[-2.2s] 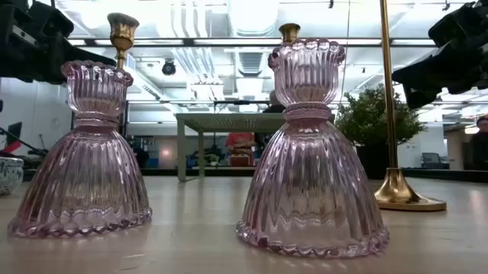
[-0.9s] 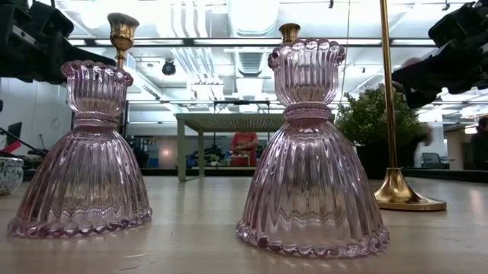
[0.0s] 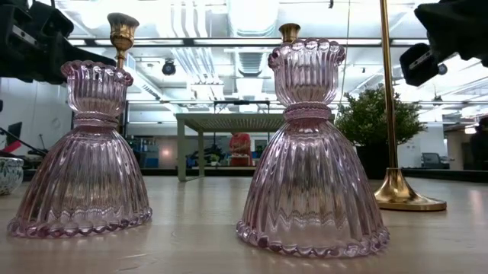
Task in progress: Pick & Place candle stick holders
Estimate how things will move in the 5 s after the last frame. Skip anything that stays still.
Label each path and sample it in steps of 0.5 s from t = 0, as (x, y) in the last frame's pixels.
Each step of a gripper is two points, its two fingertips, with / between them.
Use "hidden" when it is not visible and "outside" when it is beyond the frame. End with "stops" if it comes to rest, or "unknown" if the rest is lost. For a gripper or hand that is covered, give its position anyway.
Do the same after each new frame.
tall brass candlestick: (392, 110) (392, 110) (392, 110) (392, 110) (399, 105) (399, 88) (369, 69) (332, 46) (323, 47) (308, 59) hidden
robot's right gripper: (418, 12)/(418, 12) (397, 29)/(396, 30) (391, 9)/(371, 31) outside/(368, 21) (377, 5)/(376, 6) outside outside outside (325, 6)/(326, 7) (301, 36)/(301, 36) (287, 54)/(287, 54)

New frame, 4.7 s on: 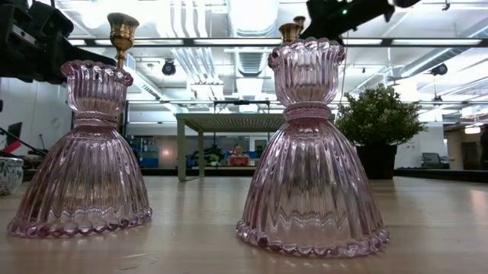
robot's right gripper: (294, 45)/(294, 45) (288, 59)/(288, 59) (288, 63)/(289, 64) (288, 65)/(289, 65) (289, 67)/(289, 67) (291, 68)/(294, 70) (297, 54)/(300, 61) (309, 51)/(304, 62) (316, 50)/(306, 65) (312, 45)/(304, 59) (310, 54)/(304, 66)

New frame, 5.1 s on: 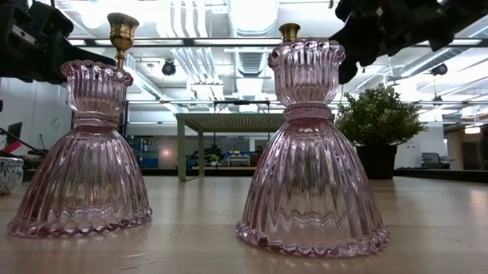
medium brass candlestick: (292, 111) (292, 111) (292, 111) (291, 108) (291, 104) (286, 83) (281, 57) (269, 43) (264, 43) (258, 56) (257, 68)
robot's right gripper: (310, 57)/(305, 68) (313, 56)/(313, 66) (298, 74)/(302, 84) (271, 74)/(277, 80) (274, 66)/(277, 69) (275, 66)/(276, 66) (277, 4)/(278, 4) (262, 2)/(262, 3) (260, 11)/(261, 12) (255, 34)/(255, 35) (252, 51)/(252, 51)

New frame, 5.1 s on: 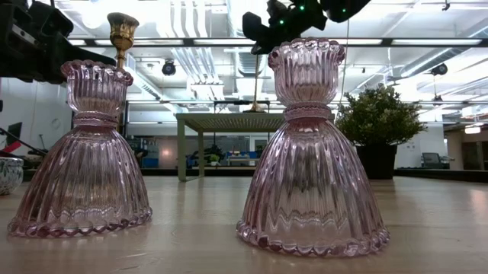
robot's right gripper: (253, 52)/(253, 53) (255, 56)/(255, 56) (251, 60)/(252, 61) (254, 64)/(254, 64) (253, 65)/(254, 65) (253, 65)/(254, 65) (247, 72)/(255, 72) (248, 82)/(257, 81) (264, 95)/(268, 94) (288, 79)/(288, 79) (328, 37)/(328, 37)

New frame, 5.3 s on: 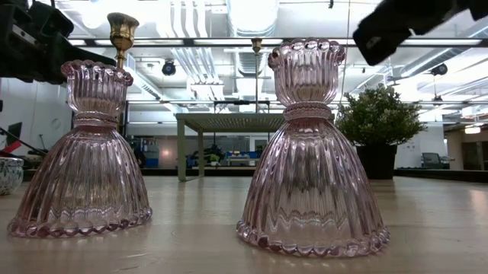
short brass candlestick: (118, 110) (118, 110) (118, 110) (118, 110) (118, 110) (118, 110) (118, 110) (141, 93) (176, 67) (200, 52) (208, 54)
robot's left gripper: (113, 70)/(113, 70) (113, 70)/(113, 70) (116, 27)/(116, 27) (111, 67)/(98, 53) (105, 85)/(81, 66) (126, 86)/(103, 67) (139, 89)/(123, 76) (144, 83)/(143, 81) (183, 45)/(183, 44) (212, 27)/(213, 26) (208, 42)/(209, 41)
robot's right gripper: (364, 28)/(364, 28) (385, 35)/(385, 35) (379, 29)/(379, 29) (378, 30)/(378, 30) (375, 30)/(375, 30) (353, 65)/(353, 65) (361, 83)/(361, 83) (358, 76)/(358, 76) stops

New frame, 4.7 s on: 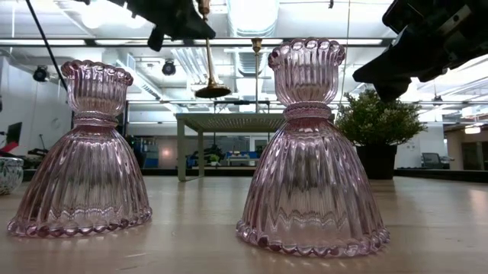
short brass candlestick: (209, 47) (208, 59) (213, 69) (219, 79) (220, 82) stops
robot's left gripper: (212, 35)/(212, 34) (210, 48)/(211, 48) (222, 63)/(223, 63) (222, 77)/(223, 77) (222, 79)/(223, 79) (223, 85)/(225, 85) (220, 88)/(222, 88) (220, 88)/(225, 87) (213, 90)/(224, 90) (202, 105)/(211, 107) (209, 113)/(216, 113)

